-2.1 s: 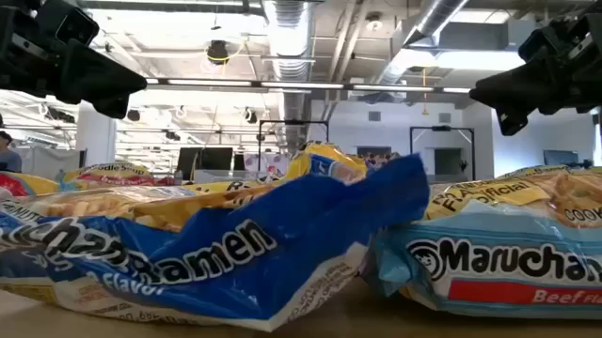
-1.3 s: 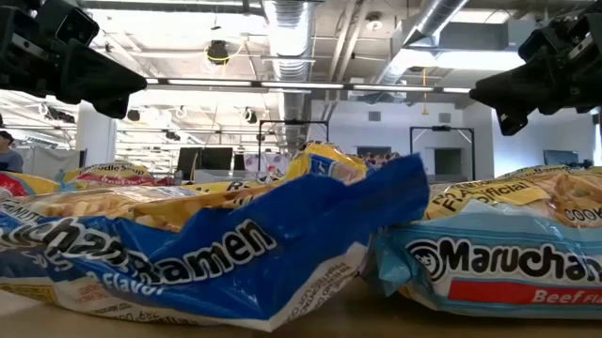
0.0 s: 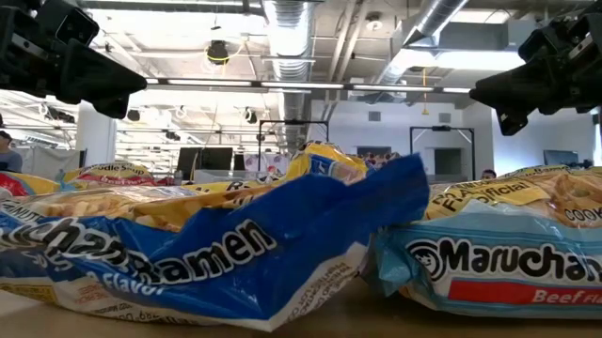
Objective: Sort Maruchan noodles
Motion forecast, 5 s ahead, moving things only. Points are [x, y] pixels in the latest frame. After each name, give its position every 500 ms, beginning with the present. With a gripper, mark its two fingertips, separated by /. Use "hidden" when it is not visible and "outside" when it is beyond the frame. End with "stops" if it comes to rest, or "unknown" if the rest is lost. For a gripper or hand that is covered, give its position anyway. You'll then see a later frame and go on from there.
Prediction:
robot's left gripper: [143, 81]/[143, 81] [142, 81]/[142, 81] [143, 81]/[143, 81] [143, 81]/[143, 81] [143, 81]/[143, 81] [143, 73]/[143, 73] [145, 57]/[145, 57] [146, 57]/[146, 57] [148, 59]/[148, 59] [148, 61]/[148, 61] [153, 66]/[153, 66]
robot's right gripper: [477, 90]/[470, 99] [477, 90]/[470, 99] [477, 90]/[470, 99] [477, 90]/[470, 99] [477, 90]/[470, 99] [477, 90]/[470, 99] [477, 88]/[470, 97] [476, 70]/[469, 81] outside/[475, 22] outside/[484, 6] [479, 43]/[480, 74]

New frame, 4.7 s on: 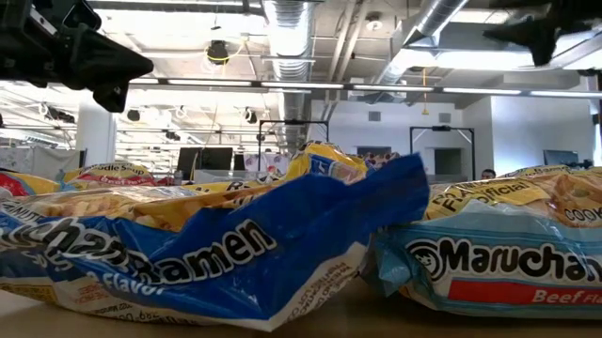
blue and yellow ramen packet: [547, 187] [547, 187] [547, 187] [547, 187] hidden hidden hidden [537, 166] [490, 146] [427, 122] [406, 134]
robot's left gripper: [151, 63]/[151, 63] [155, 68]/[155, 68] [158, 73]/[158, 73] [160, 77]/[160, 77] stops
robot's right gripper: [486, 11]/[483, 40] [480, 55]/[481, 88] [500, 110]/[509, 138] [526, 127]/[536, 153] [541, 162]/[554, 179] [560, 191]/[572, 202] [582, 209]/[587, 213] [537, 175]/[538, 176] [480, 130]/[480, 130] [413, 103]/[413, 103] [403, 123]/[403, 123]

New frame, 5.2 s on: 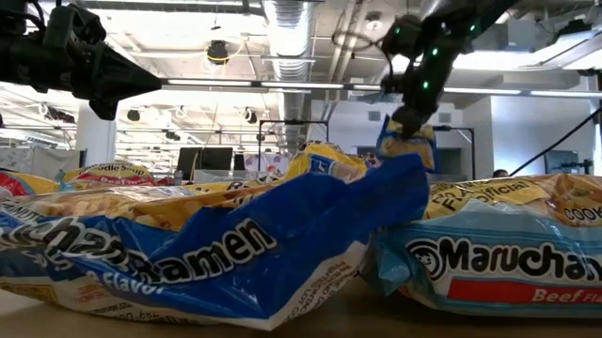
blue and yellow ramen packet: [406, 147] [408, 159] [409, 171] [409, 172] [409, 175] hidden hidden hidden hidden hidden hidden
robot's left gripper: [160, 80]/[160, 80] [160, 80]/[160, 80] [160, 80]/[160, 80] [160, 80]/[160, 80] [159, 80]/[159, 80] [159, 82]/[159, 82] [160, 85]/[158, 80] [159, 45]/[158, 32] [156, 10]/outside [183, 16]/[184, 5] [219, 57]/[219, 45]
robot's right gripper: [404, 140]/[404, 139] [403, 164]/[403, 164] [408, 163]/[408, 163] [404, 166]/[404, 166] [407, 170]/[407, 169] [408, 172]/[410, 166] [401, 145]/[405, 138] [384, 92]/[391, 87] [398, 59]/[405, 56] [441, 75]/[451, 71] [428, 79]/[438, 82]

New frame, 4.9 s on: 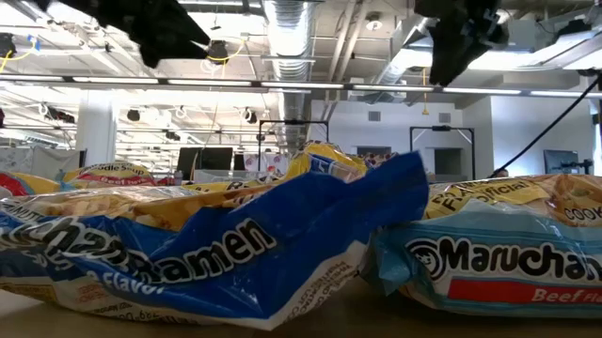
robot's left gripper: [212, 53]/[213, 42] [244, 59]/[241, 46] [268, 98]/[263, 87] [287, 123]/[282, 113] [296, 148]/[291, 139] [292, 175]/[287, 166] [285, 194]/[281, 187] [275, 210]/[272, 206] [274, 205]/[274, 205] [280, 188]/[280, 188] [302, 163]/[302, 163]
robot's right gripper: [430, 83]/[440, 84] [428, 60]/[433, 68] [435, 56]/[435, 65] [435, 56]/[436, 65] [435, 56]/[436, 65] [435, 56]/[435, 65] [434, 57]/[435, 65] [434, 57]/[435, 65] [434, 57]/[435, 65] [432, 58]/[434, 66] [412, 70]/[419, 77]

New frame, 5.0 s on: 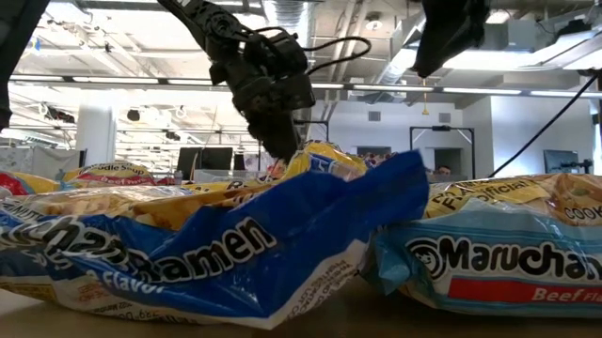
red and yellow ramen packet: [301, 182] [308, 176] [314, 172] [318, 170] [323, 168] [325, 167] [325, 167] [323, 152] [321, 138] [321, 127] [330, 133]
robot's left gripper: [302, 163]/[302, 163] [307, 156]/[307, 156] [311, 153]/[311, 153] [315, 150]/[315, 150] [322, 147]/[322, 147] [326, 145]/[326, 145] [320, 143]/[320, 143] [311, 111]/[310, 104] [263, 93]/[260, 84] [251, 102]/[250, 94] [253, 101]/[252, 93]
robot's right gripper: [412, 70]/[419, 77] [395, 86]/[403, 95] [357, 111]/[365, 121] [352, 124]/[360, 134] [341, 138]/[350, 152] [340, 147]/[348, 159] [342, 152]/[342, 152] [340, 150]/[340, 151] [333, 121]/[333, 121] [336, 100]/[336, 100] [352, 111]/[352, 111]

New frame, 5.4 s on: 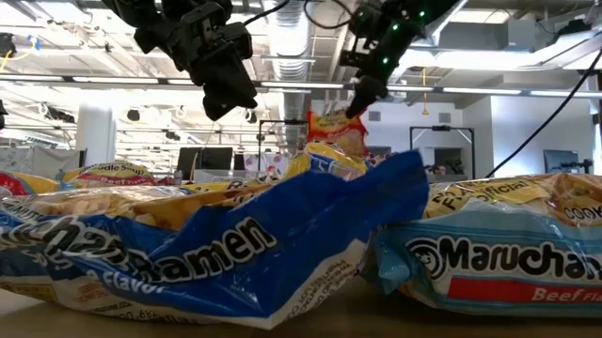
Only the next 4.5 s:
red and yellow ramen packet: [337, 137] [333, 169] [331, 173] hidden hidden hidden hidden hidden hidden hidden
robot's left gripper: [257, 101]/[256, 93] [256, 101]/[256, 93] [256, 102]/[256, 94] [257, 107]/[257, 99] [256, 110]/[257, 102] [231, 130]/[235, 118] [171, 139]/[172, 129] [141, 119]/[141, 109] [119, 107]/[122, 98] [127, 122]/[129, 112]
robot's right gripper: [347, 119]/[347, 119] [344, 151]/[344, 151] [343, 160]/[343, 160] [345, 166]/[346, 165] [347, 165]/[351, 159] [358, 145]/[362, 140] [371, 133]/[375, 131] [387, 113]/[392, 114] [408, 88]/[413, 92] [422, 72]/[421, 79]

